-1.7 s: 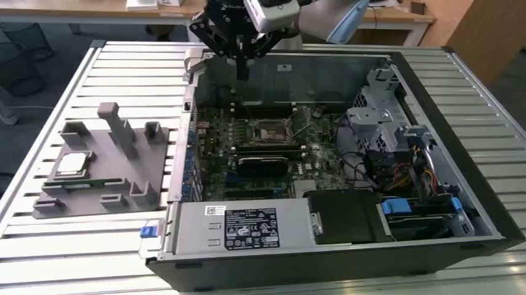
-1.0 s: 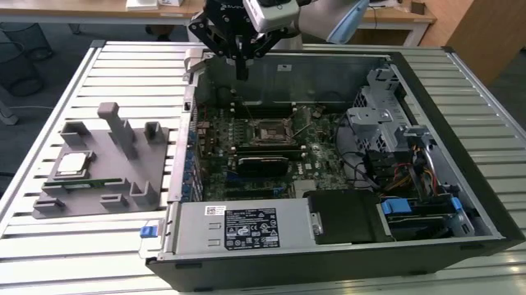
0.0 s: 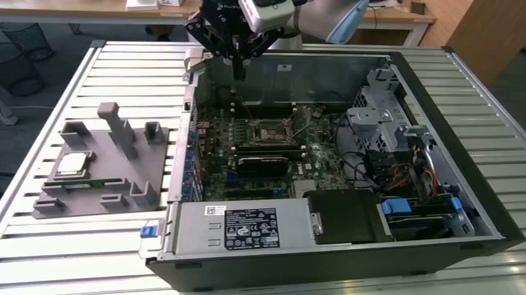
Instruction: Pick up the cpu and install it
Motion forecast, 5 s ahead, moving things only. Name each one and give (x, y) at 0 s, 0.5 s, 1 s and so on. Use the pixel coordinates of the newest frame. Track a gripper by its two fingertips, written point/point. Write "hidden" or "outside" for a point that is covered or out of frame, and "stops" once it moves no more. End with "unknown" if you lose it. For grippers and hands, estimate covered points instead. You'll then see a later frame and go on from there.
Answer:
gripper: (239, 83)/(239, 83) (238, 83)/(238, 83) (237, 83)/(237, 83) (236, 83)/(236, 83) (235, 83)/(235, 83) (234, 83)/(234, 83) (233, 83)/(232, 83) (231, 83)/(231, 83) stops

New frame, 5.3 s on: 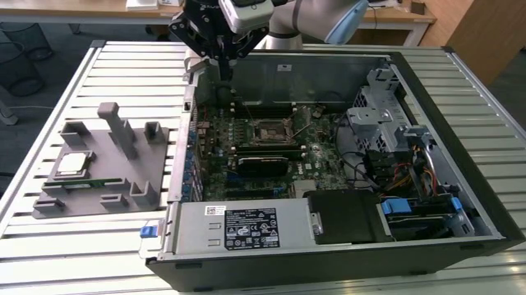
gripper: (227, 83)/(226, 83) (224, 83)/(224, 83) (222, 84)/(221, 83) (219, 84)/(219, 84) (217, 84)/(217, 84) (215, 84)/(214, 84) (212, 84)/(211, 84) (209, 84)/(209, 84) (207, 84)/(206, 84) (204, 84)/(204, 84) (202, 85)/(202, 85)

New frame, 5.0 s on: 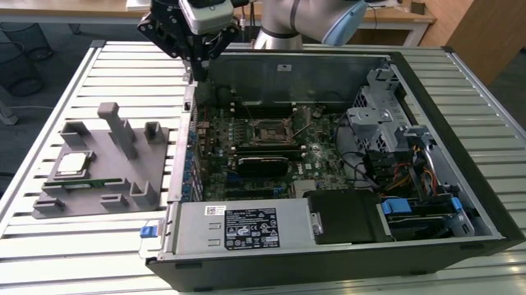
gripper: (202, 85)/(202, 85) (199, 85)/(199, 85) (197, 85)/(196, 85) (193, 85)/(193, 85) (190, 85)/(189, 85) (186, 85)/(186, 85) (184, 85)/(183, 85) (181, 86)/(180, 86) (178, 86)/(177, 86) (175, 86)/(174, 86) (172, 86)/(171, 86)

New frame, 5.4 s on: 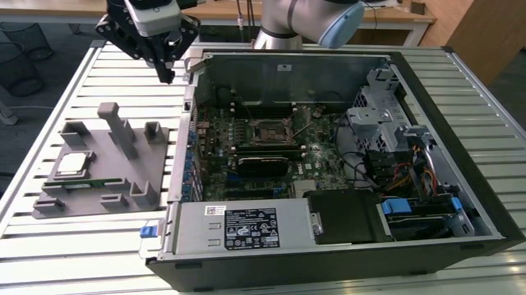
gripper: (169, 86)/(169, 86) (166, 86)/(166, 86) (163, 86)/(163, 86) (160, 87)/(160, 87) (156, 87)/(156, 87) (152, 87)/(151, 87) (148, 87)/(148, 87) (144, 87)/(144, 87) (141, 87)/(140, 87) (137, 88)/(137, 88) (133, 88)/(133, 88)

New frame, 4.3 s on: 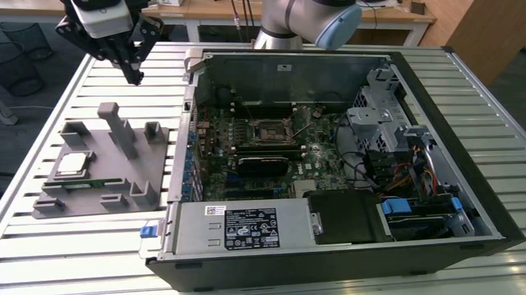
gripper: (138, 88)/(138, 88) (135, 88)/(134, 88) (131, 88)/(130, 88) (126, 88)/(125, 88) (121, 88)/(120, 88) (117, 89)/(116, 89) (113, 89)/(113, 89) (110, 89)/(109, 89) (106, 90)/(106, 89) (102, 90)/(102, 90) (99, 90)/(98, 90)

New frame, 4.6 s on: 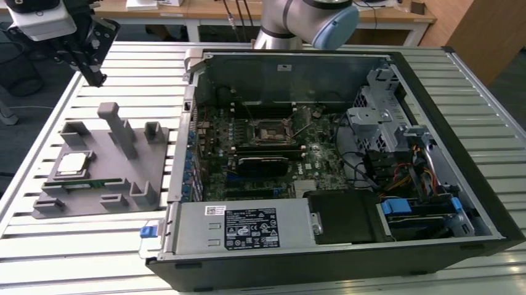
gripper: (101, 90)/(101, 90) (98, 90)/(97, 90) (94, 90)/(94, 90) (90, 91)/(90, 91) (87, 91)/(86, 91) (83, 91)/(82, 91) (79, 92)/(79, 92) (76, 92)/(75, 92) (72, 92)/(71, 92) (68, 93)/(68, 93) (64, 93)/(64, 93)

